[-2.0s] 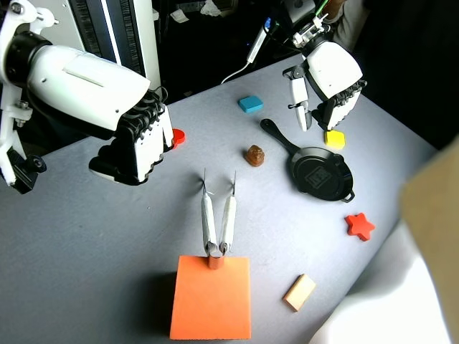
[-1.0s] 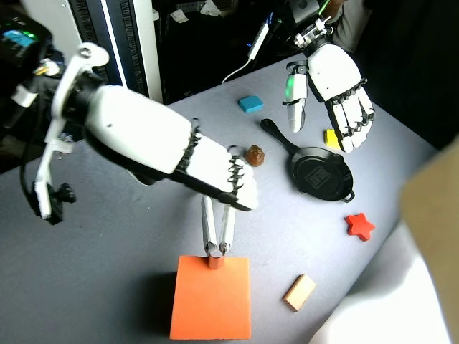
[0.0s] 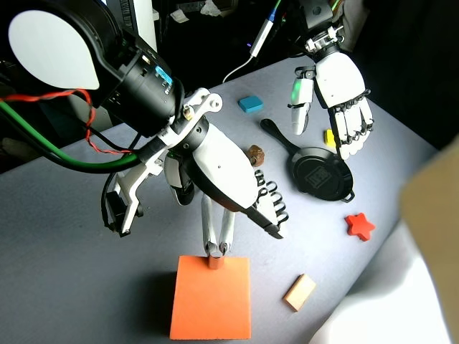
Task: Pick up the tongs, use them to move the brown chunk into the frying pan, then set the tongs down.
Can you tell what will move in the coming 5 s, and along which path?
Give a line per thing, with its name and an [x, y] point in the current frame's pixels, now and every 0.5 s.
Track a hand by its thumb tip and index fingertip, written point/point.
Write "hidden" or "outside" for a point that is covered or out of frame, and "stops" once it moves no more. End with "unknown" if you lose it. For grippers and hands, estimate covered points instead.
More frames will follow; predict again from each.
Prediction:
left robot hand: [184, 202]/[280, 213] [182, 211]/[276, 221] [183, 218]/[275, 229] [180, 223]/[270, 234] [184, 221]/[274, 228] [187, 221]/[275, 225] [190, 224]/[274, 228] [192, 224]/[273, 229] [193, 224]/[270, 231] [194, 226]/[252, 231] [195, 229]/[239, 231]
right robot hand: [298, 133]/[344, 158] [292, 133]/[338, 160] [292, 133]/[339, 161] [291, 134]/[337, 161] [293, 134]/[340, 161] [293, 135]/[340, 162] [290, 135]/[336, 163] stops

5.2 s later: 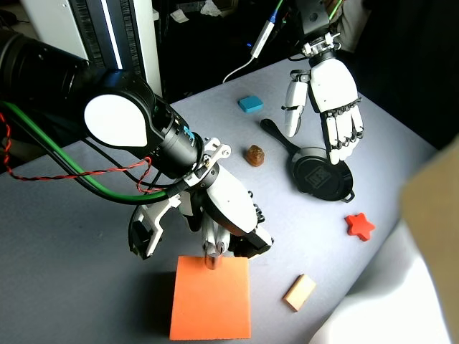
metal tongs with white handles: [217, 220] [214, 192] [221, 164] [223, 146] [222, 136] [224, 150] [223, 152] [225, 155] [222, 159] [221, 164] [222, 165]
left robot hand: [196, 229]/[236, 231] [195, 212]/[232, 218] [205, 174]/[239, 188] [210, 151]/[238, 171] [213, 138]/[232, 163] [214, 148]/[234, 177] [214, 150]/[232, 178] [216, 152]/[234, 180] [213, 157]/[231, 184] [212, 161]/[231, 188] [214, 162]/[231, 189]
right robot hand: [289, 135]/[334, 163] [289, 136]/[334, 163] [302, 137]/[347, 162] [306, 138]/[351, 162] [304, 138]/[349, 162] stops

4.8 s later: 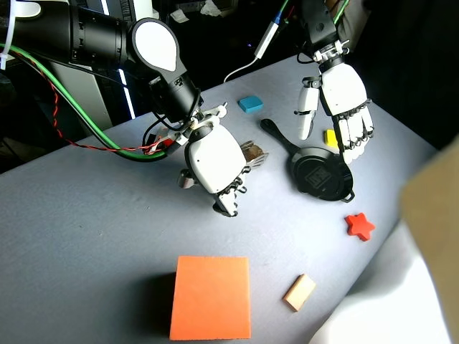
metal tongs with white handles: [222, 166] [223, 165] [222, 166] [221, 168] [224, 167] [223, 168] [224, 170] [230, 165] [232, 162] [244, 157] [257, 156]
brown chunk: [255, 156] [255, 155] [251, 152] [249, 152] [250, 153] [250, 154] [252, 156] [267, 166] [272, 168] [285, 167] [298, 166]
left robot hand: [213, 162]/[232, 190] [214, 161]/[231, 187] [214, 161]/[229, 183] [212, 163]/[228, 185] [215, 162]/[231, 184] [214, 163]/[230, 185] [216, 165]/[231, 186] [221, 158]/[232, 180] [222, 155]/[232, 175] [233, 151]/[242, 171] [247, 150]/[256, 171]
right robot hand: [303, 138]/[346, 163] [302, 139]/[346, 163] [302, 139]/[345, 163] [302, 139]/[345, 163] [302, 139]/[345, 163] [302, 139]/[345, 163] [302, 139]/[344, 163] [298, 138]/[342, 163] [299, 138]/[342, 163] [305, 139]/[348, 161] [313, 139]/[356, 159]

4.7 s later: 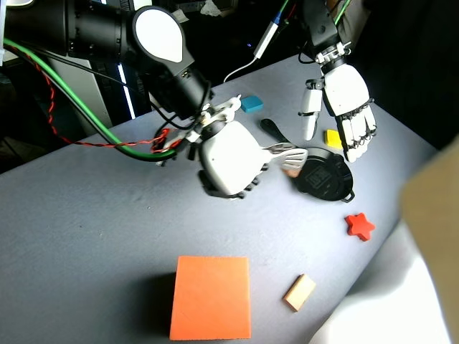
metal tongs with white handles: [250, 155] [263, 157] [276, 159] [280, 163] [279, 166] [274, 166] [249, 168] [232, 174] [219, 184] [225, 199] [225, 199]
brown chunk: [291, 167] [302, 165] [313, 164] [315, 167] [311, 176] [315, 180] stops
left robot hand: [238, 149]/[247, 170] [254, 151]/[262, 172] [269, 153]/[277, 174] [276, 157]/[284, 180] [274, 160]/[285, 187] [268, 160]/[281, 188] [244, 164]/[261, 189] [227, 170]/[255, 192] [214, 179]/[260, 196] [209, 199]/[263, 206] [201, 187]/[257, 196]
right robot hand: [308, 139]/[351, 161] [316, 138]/[359, 158] [325, 137]/[367, 154] [330, 137]/[372, 153] [329, 137]/[372, 154] [325, 139]/[368, 156] [316, 142]/[358, 162] [300, 142]/[342, 165] [281, 140]/[323, 168] [281, 141]/[323, 168] [285, 142]/[328, 169]

